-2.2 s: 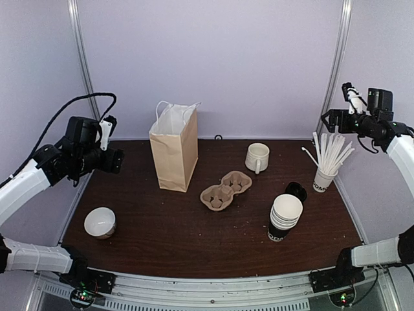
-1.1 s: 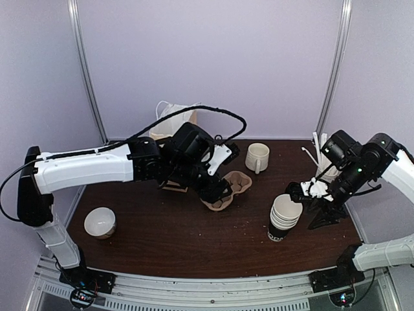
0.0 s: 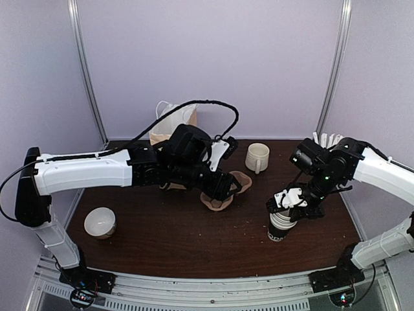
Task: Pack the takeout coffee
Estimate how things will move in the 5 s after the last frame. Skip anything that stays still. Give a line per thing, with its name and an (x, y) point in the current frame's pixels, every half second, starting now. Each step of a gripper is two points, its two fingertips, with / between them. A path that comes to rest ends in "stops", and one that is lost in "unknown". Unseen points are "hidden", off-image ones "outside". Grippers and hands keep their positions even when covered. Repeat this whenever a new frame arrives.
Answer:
stack of paper cups: (283, 220) (278, 191) (272, 162) (273, 162) (279, 161) (276, 161) (276, 160) (276, 160) (276, 160) hidden hidden
black paper coffee cup: (285, 213) (279, 183) (274, 153) (278, 143) (285, 141) (276, 144) (254, 179) (232, 213) (222, 230) stops
robot's left gripper: (226, 180)/(241, 189) (226, 180)/(240, 189) (227, 180)/(241, 189) (221, 185)/(235, 194) (221, 184)/(235, 194) (212, 178)/(226, 190) (168, 145)/(196, 159) (137, 140)/(168, 147) (133, 142)/(164, 150) (139, 144)/(169, 154) (170, 153)/(195, 169)
robot's right gripper: (292, 220)/(291, 217) (289, 204)/(289, 204) (275, 154)/(275, 154) (280, 141)/(280, 141) (285, 139)/(285, 139) (281, 136)/(281, 136) (267, 192)/(267, 192) (233, 230)/(233, 230) (225, 234)/(225, 233) (232, 241)/(227, 230) (271, 193)/(272, 185)

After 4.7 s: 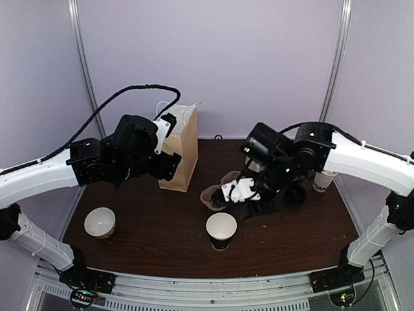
black plastic lid: (296, 192) (296, 192) (296, 192) (296, 191) (296, 190) (296, 180) (276, 163) (262, 154) (260, 150) stops
robot's left gripper: (156, 146)/(180, 159) (171, 154)/(196, 171) (175, 160)/(200, 177) (176, 161)/(201, 177) (176, 165)/(201, 180) (180, 164)/(203, 180) (205, 159)/(224, 186) (227, 142)/(246, 173) (240, 134)/(259, 166) (248, 136)/(265, 168) (248, 136)/(265, 164)
robot's right gripper: (243, 217)/(239, 205) (287, 196)/(290, 191) (290, 198)/(294, 193) (290, 196)/(294, 191) (291, 196)/(294, 193) (294, 181)/(296, 180) (279, 162)/(280, 161) (270, 150)/(270, 151) (270, 146)/(269, 147) stops

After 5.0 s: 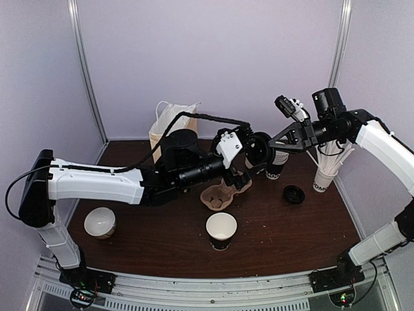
black plastic lid: (260, 150) (259, 148) (232, 170) (217, 205) (221, 214) (221, 219) (221, 221) stops
robot's left gripper: (248, 136)/(265, 165) (248, 137)/(264, 162) (218, 159)/(231, 183) (210, 198)/(217, 220) (217, 203)/(224, 224) (217, 209)/(223, 229) (216, 212)/(223, 232) (219, 212)/(226, 232) (219, 214)/(226, 235) (218, 213)/(225, 237) (212, 184)/(224, 211)
robot's right gripper: (269, 146)/(269, 147) (272, 144)/(268, 148) (275, 170)/(278, 166) (271, 186)/(275, 181) (270, 188)/(274, 183) (270, 191)/(274, 185) (270, 194)/(273, 188) (269, 196)/(272, 190) (268, 197)/(271, 191) (268, 197)/(271, 191) (267, 193)/(270, 189)

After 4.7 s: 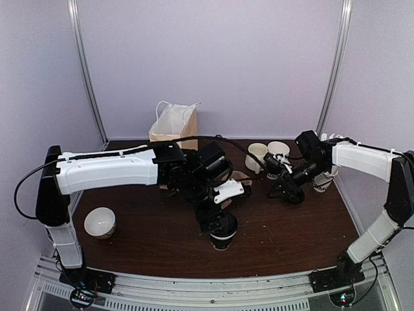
robot's left gripper: (217, 206)/(225, 233) (196, 180)/(214, 194) (202, 201)/(220, 209) (205, 205)/(222, 212) (206, 213)/(220, 220) (208, 215)/(221, 222) (211, 216)/(223, 223) (212, 217)/(225, 224) (212, 218)/(224, 226) (214, 215)/(226, 225) (217, 217)/(229, 226)
robot's right gripper: (267, 197)/(270, 191) (260, 192)/(262, 190) (248, 226)/(251, 225) (239, 226)/(242, 226) (236, 230)/(240, 230) (234, 230)/(238, 230) (235, 227)/(237, 229) (235, 230)/(238, 231) (236, 230)/(239, 231) (238, 224)/(242, 224) (253, 220)/(252, 216)

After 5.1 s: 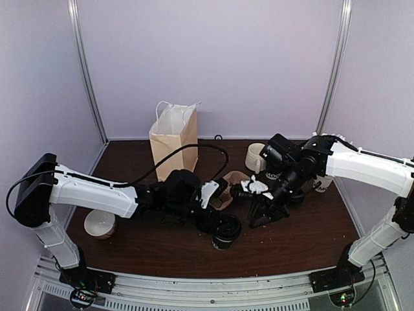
robot's left gripper: (218, 217)/(230, 227) (218, 216)/(230, 224) (218, 216)/(230, 224) (215, 215)/(228, 222) (215, 215)/(227, 222) (212, 213)/(225, 222) (211, 193)/(227, 208) (194, 202)/(209, 209) (194, 217)/(205, 218) (198, 221)/(209, 221) (199, 219)/(211, 220)
robot's right gripper: (250, 228)/(248, 223) (238, 244)/(234, 236) (230, 242)/(227, 236) (223, 237)/(222, 233) (218, 241)/(217, 238) (231, 245)/(228, 239) (253, 230)/(247, 217) (248, 204)/(249, 198) (243, 203)/(245, 202) (240, 212)/(242, 212) (239, 215)/(241, 215)

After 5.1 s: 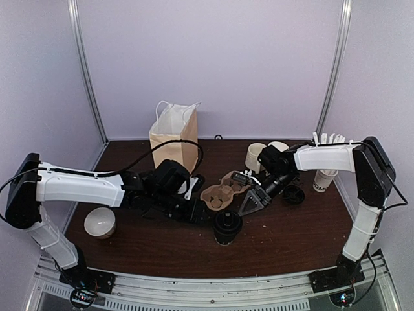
black paper coffee cup: (227, 229) (226, 229) (225, 229) (225, 228) (225, 228) (225, 228) (225, 228) (225, 228) (237, 221) (287, 207) (317, 208)
black plastic lid: (228, 222) (226, 220) (226, 220) (226, 220) (226, 220) (226, 220) (226, 220) (226, 220) (239, 213) (289, 199) (320, 200)
robot's left gripper: (201, 218)/(212, 219) (202, 215)/(214, 216) (203, 215)/(214, 215) (203, 213)/(216, 215) (191, 152)/(214, 169) (154, 136)/(180, 153) (148, 135)/(175, 151) (150, 138)/(177, 155) stops
robot's right gripper: (239, 215)/(241, 215) (240, 215)/(241, 215) (240, 218)/(242, 218) (239, 212)/(242, 211) (252, 198)/(249, 179) (236, 232)/(227, 206) (231, 230)/(223, 205) (227, 230)/(221, 208) (234, 226)/(229, 207) (291, 201)/(294, 185) (320, 206)/(328, 193)

